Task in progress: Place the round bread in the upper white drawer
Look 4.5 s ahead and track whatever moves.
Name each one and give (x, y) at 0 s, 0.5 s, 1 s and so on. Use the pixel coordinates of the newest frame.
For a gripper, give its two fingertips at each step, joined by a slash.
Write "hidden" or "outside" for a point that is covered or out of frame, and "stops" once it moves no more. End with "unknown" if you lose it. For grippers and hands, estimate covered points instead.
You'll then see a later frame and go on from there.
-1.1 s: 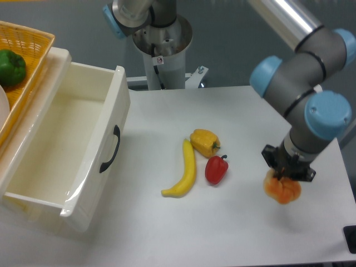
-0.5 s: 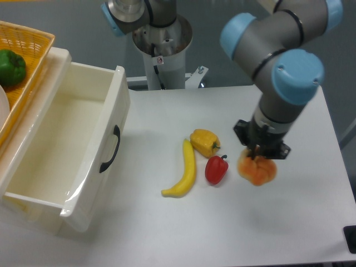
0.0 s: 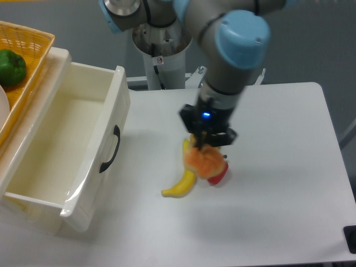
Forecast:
round knotted bread roll: (204, 161) (153, 154) (111, 145) (77, 137) (70, 134) (68, 126) (70, 115) (71, 110) stops
gripper: (201, 145)/(201, 145) (148, 138)/(148, 138) (109, 130)/(109, 130) (74, 121)/(74, 121) (67, 120)/(65, 118) (79, 129)/(52, 103) (98, 132)/(69, 108) (161, 143)/(128, 124) (211, 156)/(179, 137) (245, 169)/(217, 149)

